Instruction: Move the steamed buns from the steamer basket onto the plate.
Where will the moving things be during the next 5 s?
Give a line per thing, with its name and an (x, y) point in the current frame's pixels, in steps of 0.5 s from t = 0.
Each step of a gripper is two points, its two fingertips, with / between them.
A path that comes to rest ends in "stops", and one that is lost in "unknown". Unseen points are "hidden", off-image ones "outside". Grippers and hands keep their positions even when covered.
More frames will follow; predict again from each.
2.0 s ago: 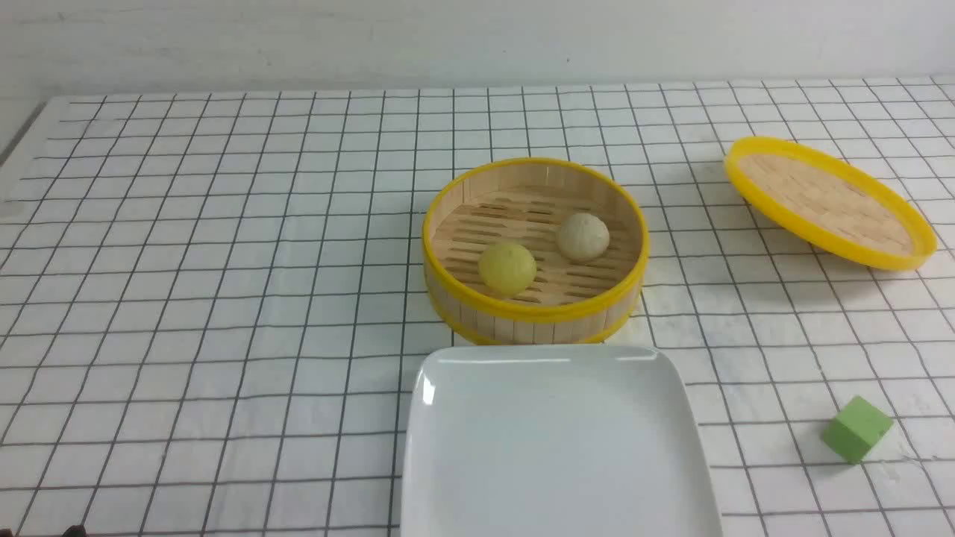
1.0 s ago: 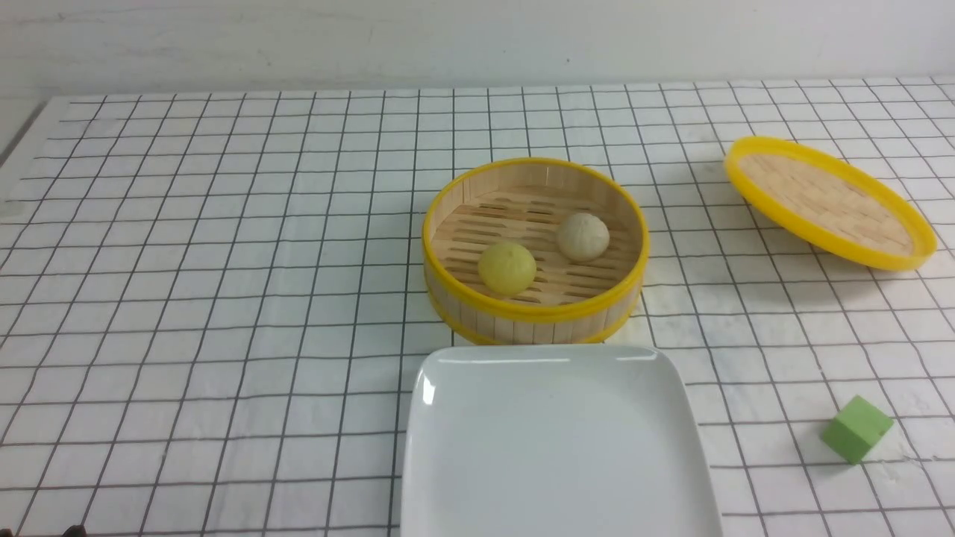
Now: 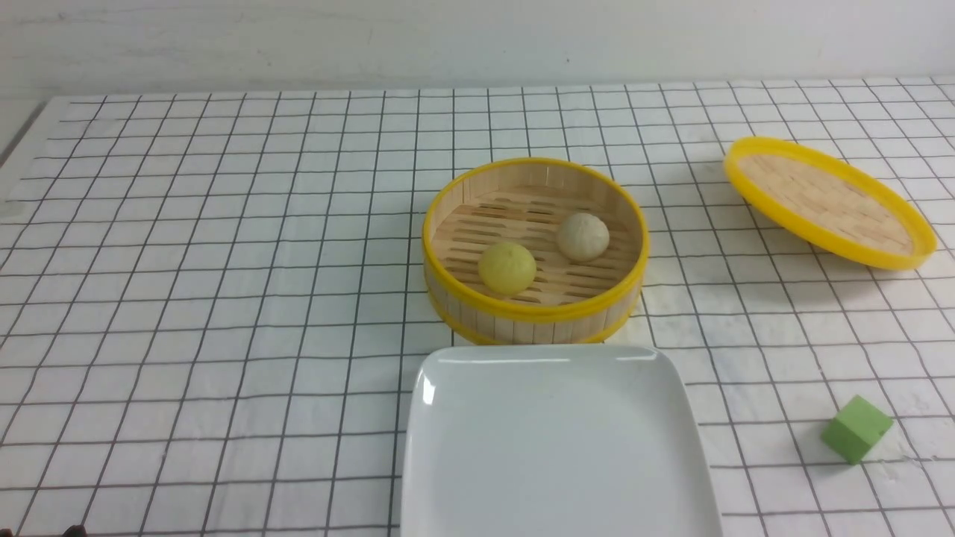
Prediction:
white steamed bun: (583, 237) (583, 237) (583, 237) (583, 237) (583, 237) (583, 237) (583, 237) (583, 237) (583, 237) (583, 237) (592, 195)
robot's left gripper: outside outside (12, 497)/(70, 482) (29, 474)/(56, 446) (77, 460)/(143, 478) (102, 399)/(165, 423) (101, 387)/(165, 408) (88, 364)/(154, 386) (83, 356)/(149, 378) stops
robot's right gripper: outside outside outside outside (882, 197)/(898, 181) (654, 148)/(666, 138) (565, 129)/(590, 109) (570, 140)/(598, 123) (566, 215)/(593, 199) (580, 228)/(605, 210) (577, 245)/(602, 227)

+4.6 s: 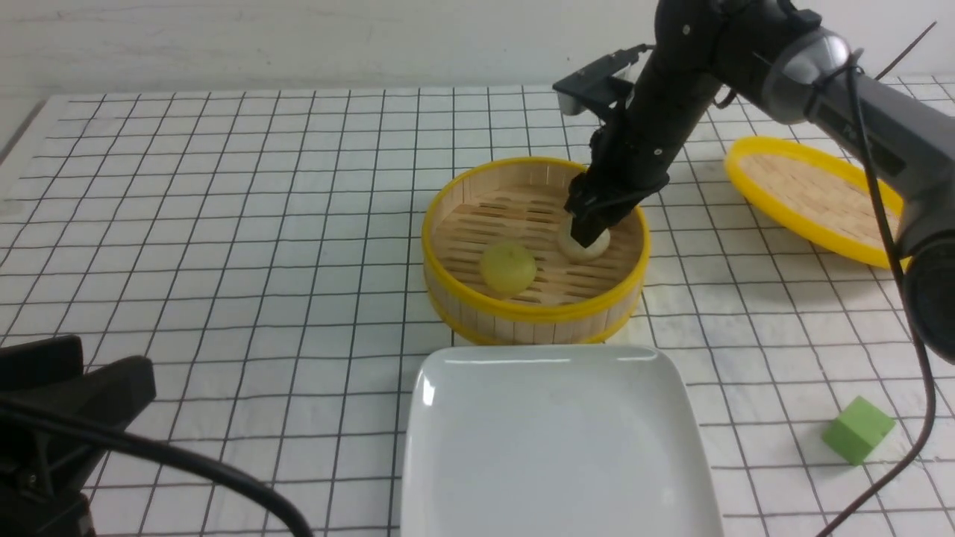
white steamed bun: (583, 237) (594, 185) (604, 133) (648, 21) (694, 305) (643, 365) (631, 388) (625, 401) (628, 412) stops
robot's left gripper: (82, 355)/(148, 377) (82, 355)/(149, 377) (82, 355)/(148, 377) (82, 355)/(148, 377) (82, 356)/(149, 378) (83, 357)/(149, 379) (83, 357)/(149, 379) (80, 358)/(147, 380) (79, 358)/(146, 381) (88, 365)/(153, 388) (243, 251)/(288, 275)
robot's right gripper: (579, 237)/(604, 219) (579, 251)/(600, 236) (603, 177)/(605, 175) (662, 15)/(665, 14) (703, 337)/(705, 335) (651, 367)/(653, 366) (636, 394)/(638, 392) (629, 407)/(634, 402) (616, 341)/(650, 304) (867, 107)/(930, 27) outside

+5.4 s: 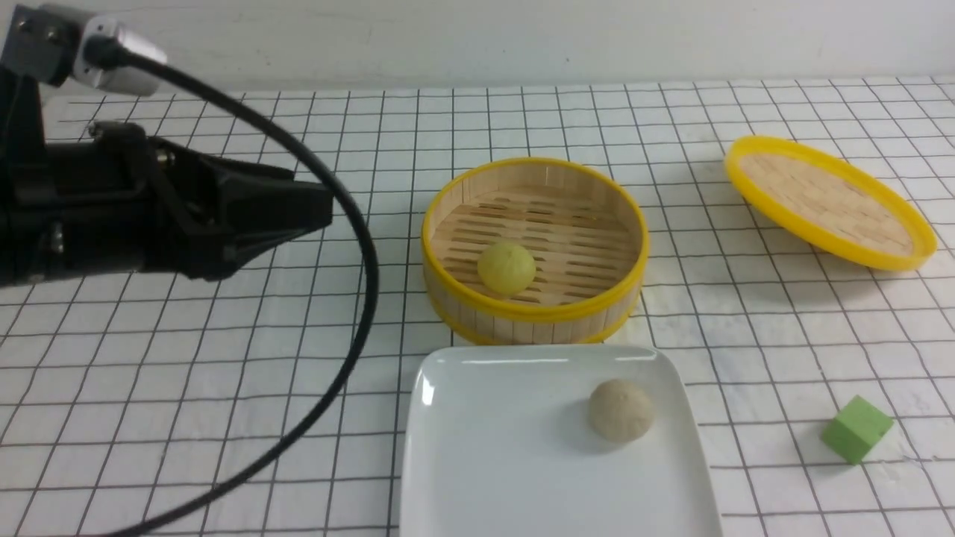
yellow steamed bun: (507, 268) (507, 268) (507, 268) (507, 268) (507, 268) (508, 268) (509, 273) (510, 283) (510, 294) (511, 346) (512, 397)
robot's left gripper: (295, 194)/(330, 213) (396, 191)/(426, 214) (443, 196)/(474, 210) (483, 237)/(511, 255) (483, 221)/(512, 241) (487, 256)/(515, 274) (507, 258)/(509, 259) (515, 178)/(517, 179) (510, 282)/(511, 283) (519, 401)/(520, 402) (511, 399)/(513, 400)

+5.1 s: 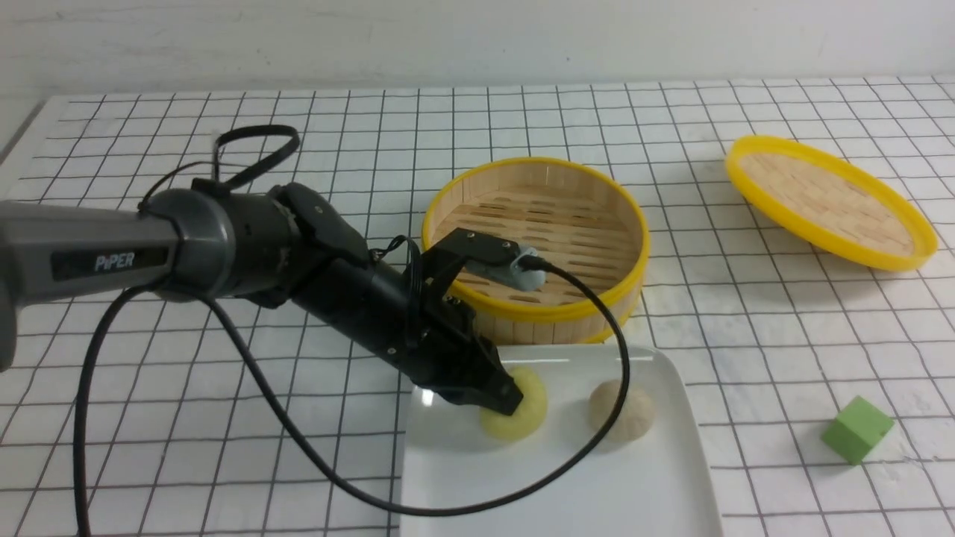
robot's left gripper: (512, 403)/(514, 404) (504, 406)/(529, 420) (500, 356)/(539, 382) (382, 196)/(435, 242) (42, 146)/(132, 188) outside outside outside outside outside outside

